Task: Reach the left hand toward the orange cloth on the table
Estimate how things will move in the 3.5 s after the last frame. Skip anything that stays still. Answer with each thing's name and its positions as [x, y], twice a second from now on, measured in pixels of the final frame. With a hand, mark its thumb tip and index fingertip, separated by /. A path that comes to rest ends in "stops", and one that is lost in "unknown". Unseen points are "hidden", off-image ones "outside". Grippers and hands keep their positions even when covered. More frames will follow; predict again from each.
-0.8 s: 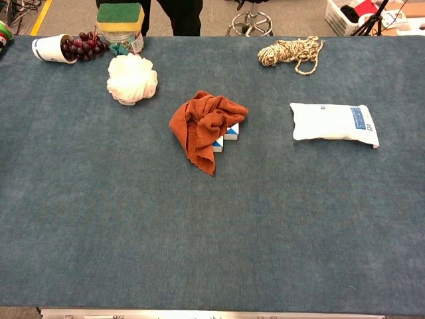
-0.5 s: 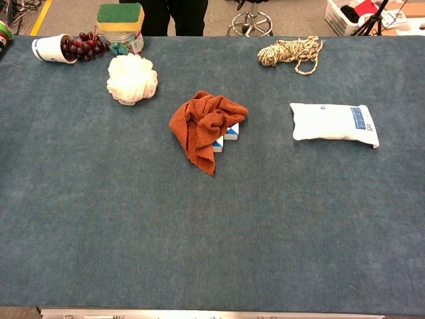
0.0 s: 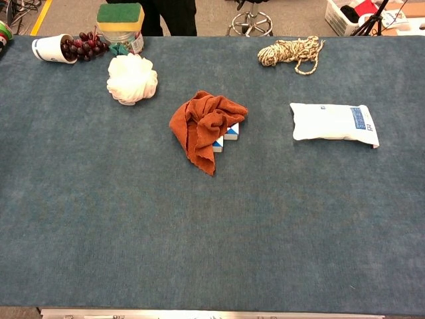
left robot hand: outside outside outside outside outside [52, 69]/[109, 40] [58, 60]/[124, 30] [57, 60]/[126, 30]

